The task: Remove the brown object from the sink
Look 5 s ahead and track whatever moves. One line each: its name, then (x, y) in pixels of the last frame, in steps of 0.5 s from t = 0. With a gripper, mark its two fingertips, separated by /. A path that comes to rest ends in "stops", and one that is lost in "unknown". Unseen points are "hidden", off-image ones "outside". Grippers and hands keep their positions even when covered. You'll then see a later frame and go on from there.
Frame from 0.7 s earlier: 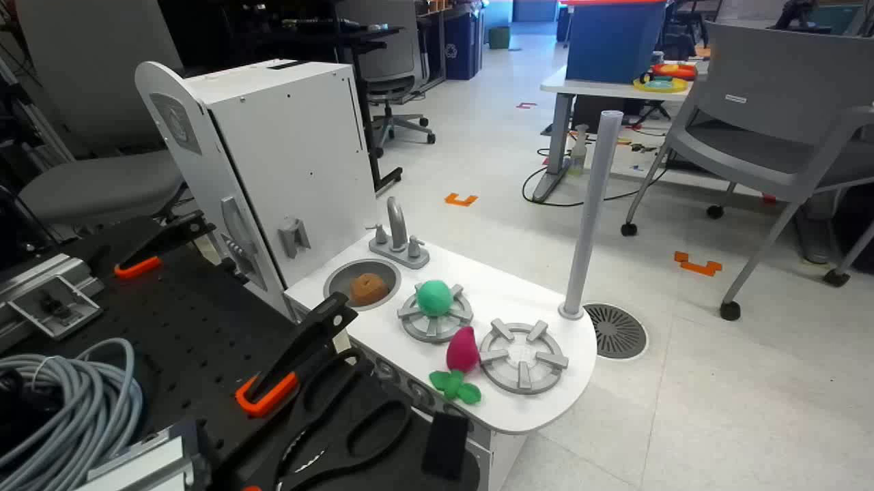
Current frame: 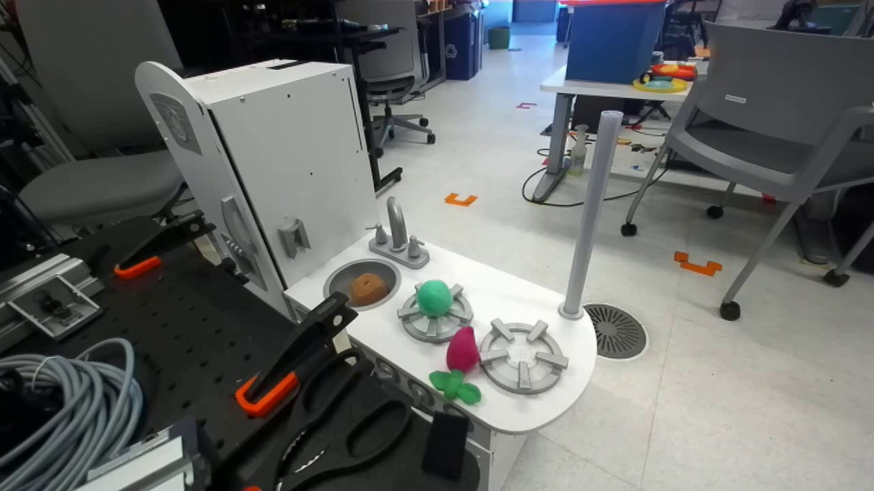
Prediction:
gripper: outside outside (428, 129)/(362, 136) (418, 218)/(366, 217) (411, 239)/(362, 234) (382, 256)/(339, 247) (381, 284)/(341, 276) (372, 286)/(334, 280) (377, 290)/(340, 284) (379, 297)/(356, 296) (376, 292)/(366, 292)

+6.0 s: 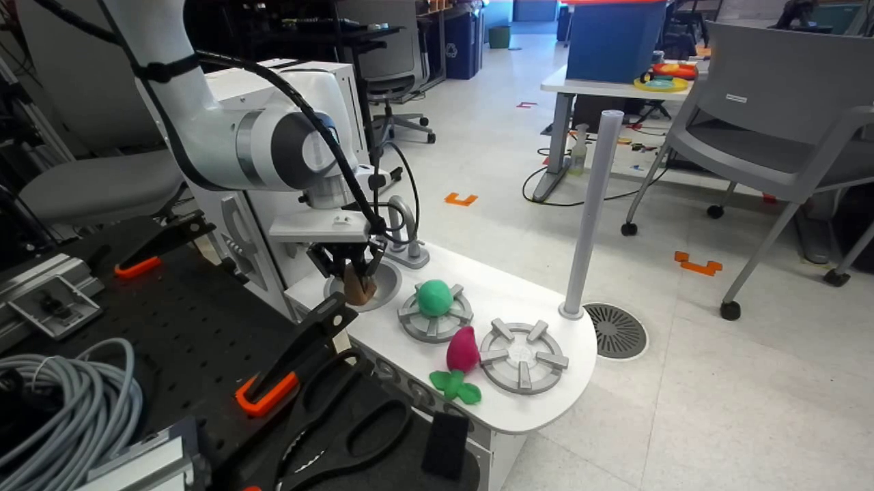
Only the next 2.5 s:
brown plush toy: (358, 284) (387, 292) (391, 314) (391, 326) stops
gripper: (363, 290)/(352, 290) (391, 298)/(380, 298) (393, 321)/(381, 321) (400, 329)/(382, 331) (413, 323)/(371, 328) (409, 314)/(362, 317)

